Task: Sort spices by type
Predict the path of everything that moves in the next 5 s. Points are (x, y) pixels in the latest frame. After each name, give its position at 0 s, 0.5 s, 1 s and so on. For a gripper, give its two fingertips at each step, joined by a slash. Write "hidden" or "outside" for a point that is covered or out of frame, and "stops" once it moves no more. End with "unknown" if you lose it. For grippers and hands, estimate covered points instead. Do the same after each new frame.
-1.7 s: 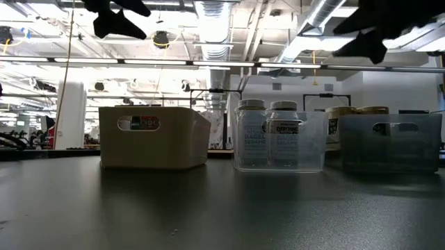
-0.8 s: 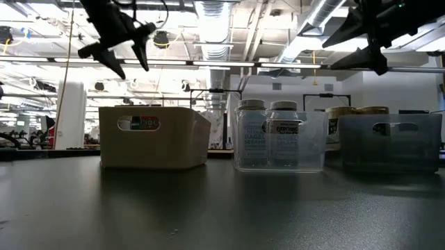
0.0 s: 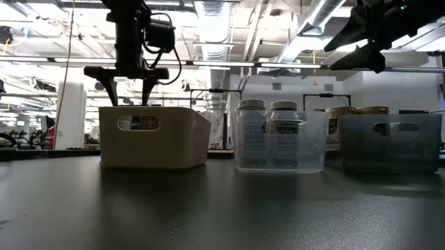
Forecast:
gold-lidded spice jar: hidden hidden hidden hidden hidden hidden hidden hidden hidden (89, 133) (106, 134)
robot's left gripper: (116, 109)/(141, 109) (123, 110)/(147, 109) (122, 110)/(145, 110) (118, 110)/(146, 110) (109, 109)/(140, 111) (103, 123)/(136, 124) (97, 127)/(132, 129) (101, 127)/(127, 129) (107, 128)/(121, 125) (95, 126)/(78, 120) (117, 129)/(97, 126)
robot's right gripper: (324, 50)/(330, 68) (326, 53)/(332, 71) (327, 53)/(333, 72) (328, 54)/(333, 73) (329, 56)/(334, 74) (332, 61)/(337, 78) (332, 60)/(337, 78) (333, 62)/(338, 79) stops

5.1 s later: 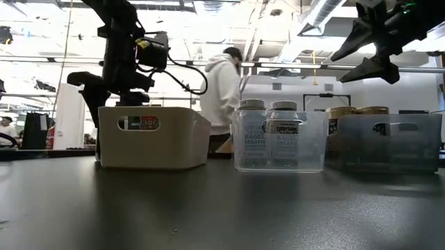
gold-lidded spice jar: (108, 134) (124, 133) (127, 133) (129, 133) (130, 133) (130, 133) (130, 133) stops
robot's left gripper: (117, 129)/(97, 126) (128, 129)/(111, 128) (129, 129)/(113, 128) (132, 129)/(118, 128) (135, 129)/(123, 128) (133, 129)/(118, 128) (137, 121)/(124, 124) (132, 119)/(129, 118) (128, 120)/(131, 118) (131, 120)/(139, 118) (126, 127)/(135, 126)

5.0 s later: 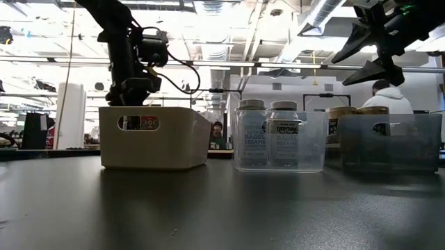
gold-lidded spice jar: (133, 133) (134, 133) (138, 129) (153, 106) (179, 74) (213, 63) (246, 51) (267, 44) (269, 44) (265, 46) (261, 48)
robot's left gripper: (126, 127)/(135, 126) (131, 127)/(141, 125) (131, 127)/(140, 125) (159, 96)/(167, 93) (166, 75)/(172, 69) (187, 50)/(192, 39) (239, 34)/(245, 20) (261, 42)/(269, 25) (261, 43)/(269, 26) (257, 45)/(265, 29) (256, 46)/(264, 30)
robot's right gripper: (332, 62)/(343, 84) (332, 62)/(343, 84) (332, 62)/(343, 84) (332, 63)/(344, 85) (342, 73)/(351, 91) (324, 51)/(330, 71) (320, 17)/(321, 35) (296, 28)/(295, 43) (273, 30)/(270, 46) (265, 34)/(262, 50) (265, 35)/(262, 51)

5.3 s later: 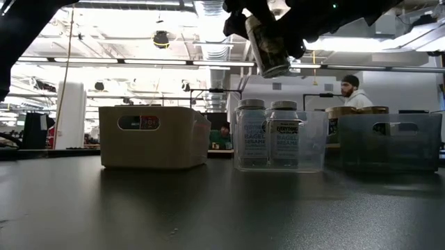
gold-lidded spice jar: (268, 45) (266, 46) (271, 42) (272, 42) (273, 44) (306, 42) (353, 28) (372, 23) (370, 16) (366, 2) (354, 1)
robot's left gripper: (259, 44)/(267, 27) (258, 45)/(267, 28) (263, 42)/(271, 24) (262, 42)/(272, 23) (261, 45)/(272, 24) (261, 19)/outside (281, 32)/(295, 11) (292, 28)/(308, 5) (316, 19)/outside (334, 21)/outside (334, 19)/outside
robot's right gripper: (265, 33)/(262, 52) (265, 30)/(262, 52) (264, 29)/(261, 49) (265, 30)/(262, 48) (265, 33)/(263, 50) (296, 34)/(294, 51) (336, 14)/(335, 37) (365, 10)/(361, 33) outside/(347, 21) outside/(350, 9) outside

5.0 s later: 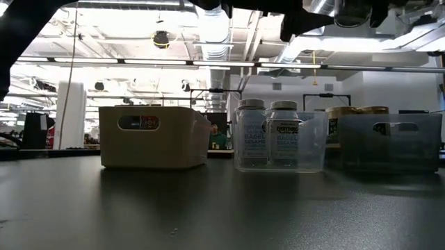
gold-lidded spice jar: (354, 1) (344, 0) (343, 2) (343, 4) (342, 6) (342, 8) (341, 10) (342, 10) (346, 11) (348, 11) (350, 13)
robot's left gripper: (334, 19)/outside (339, 16)/outside (340, 17)/outside (338, 19)/outside (336, 29)/(351, 7) (336, 30)/(351, 8) (335, 35)/(350, 13) (335, 36)/(350, 14) stops
robot's right gripper: outside outside outside outside/(343, 6) outside/(367, 4) outside outside/(363, 2) outside outside/(335, 10) outside/(337, 18) outside/(342, 16)

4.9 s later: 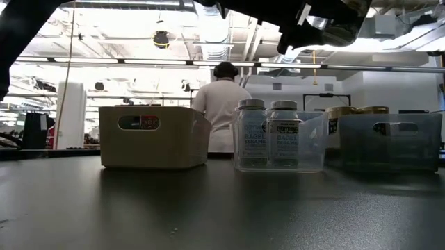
gold-lidded spice jar: (348, 12) (359, 16) (371, 21) (376, 33) (366, 75) (361, 106) (355, 128) (351, 135) stops
robot's left gripper: (336, 38)/(352, 16) (333, 43)/(351, 19) (310, 36)/(324, 11) (243, 40)/(248, 15) (203, 28)/(202, 5) (201, 36)/(201, 15) stops
robot's right gripper: outside/(342, 16) outside/(342, 16) outside/(366, 20) (381, 16)/(371, 34) (369, 56)/(361, 69) (363, 91)/(355, 99) (358, 111)/(349, 118) (351, 116)/(342, 123) (352, 116)/(341, 123) (355, 114)/(342, 122) (350, 77)/(339, 91)

